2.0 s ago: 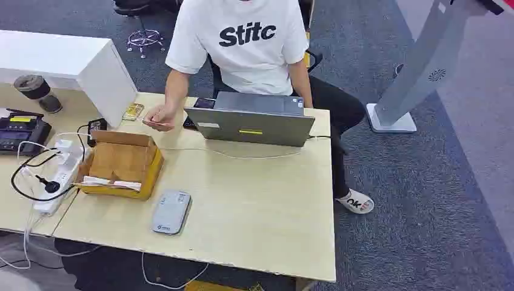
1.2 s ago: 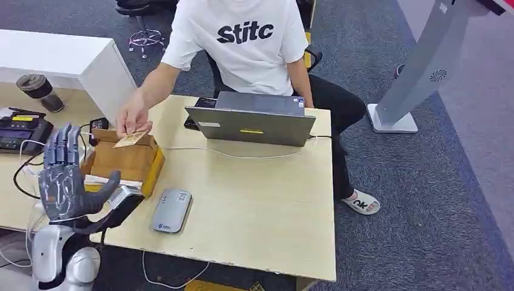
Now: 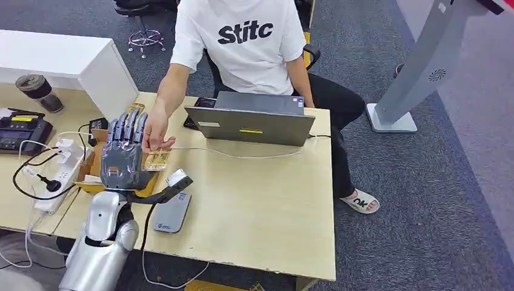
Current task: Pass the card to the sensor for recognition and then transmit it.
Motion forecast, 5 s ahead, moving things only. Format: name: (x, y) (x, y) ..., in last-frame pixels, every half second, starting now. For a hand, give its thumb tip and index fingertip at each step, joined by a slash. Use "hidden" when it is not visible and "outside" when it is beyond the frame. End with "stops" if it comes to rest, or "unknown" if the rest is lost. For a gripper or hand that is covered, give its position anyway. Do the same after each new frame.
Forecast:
gold card: (157, 159) (154, 159) (153, 150) (152, 155) (162, 170) (166, 187) (164, 200) (162, 210) (161, 204) (153, 176) (148, 158)
robot hand: (154, 170)/(145, 114) (154, 169)/(146, 114) (156, 154)/(157, 142) (158, 155)/(159, 147) (171, 170)/(173, 162) (171, 187)/(174, 178) (163, 203)/(166, 194) (162, 212)/(165, 203) (161, 206)/(164, 197) (154, 179)/(156, 171) (149, 160)/(150, 152)
human hand on the left: (154, 148)/(146, 150) (152, 147)/(145, 148) (151, 138)/(140, 140) (146, 133)/(133, 135) (147, 133)/(131, 136) (157, 108)/(149, 113) (153, 105)/(147, 111) (154, 108)/(148, 113) (160, 114)/(152, 117) (163, 120)/(155, 124) (149, 131)/(138, 132)

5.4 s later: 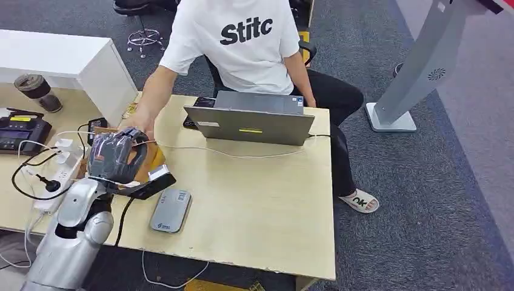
gold card: (144, 143) (132, 93) (134, 97) (134, 107) (133, 109) stops
robot hand: (145, 145)/(146, 137) (129, 129)/(102, 88) (131, 128)/(91, 81) (128, 163)/(98, 115) (120, 182)/(99, 134) (112, 194)/(96, 146) (104, 206)/(94, 158) (112, 202)/(106, 156) (120, 198)/(115, 157) (126, 186)/(124, 166) (124, 182)/(126, 172)
human hand on the left: (138, 139)/(124, 139) (128, 96)/(117, 93) (136, 98)/(127, 100) (138, 102)/(129, 103) (137, 105)/(129, 107) (137, 108)/(129, 112) (137, 111)/(128, 117) (137, 115)/(125, 121) (136, 133)/(116, 140) stops

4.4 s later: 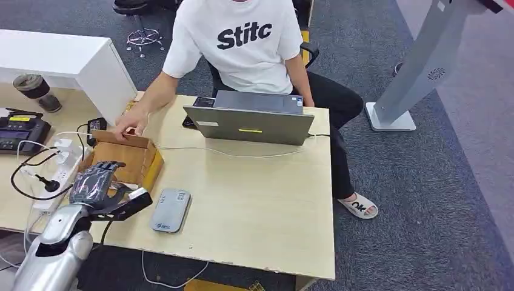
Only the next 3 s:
brown card: hidden (126, 179) (124, 172) (121, 159) (111, 133) (96, 98) (94, 92)
robot hand: (126, 187)/(124, 165) (125, 183)/(126, 171) (122, 174)/(124, 165) (118, 161)/(120, 152) (108, 135)/(108, 125) (94, 102)/(92, 92) (93, 96)/(91, 87)
human hand on the left: (138, 134)/(120, 138) (138, 134)/(120, 139) (138, 134)/(119, 141) (135, 132)/(116, 141) (122, 121)/(111, 129) (104, 96)/(100, 106) (96, 89)/(97, 99)

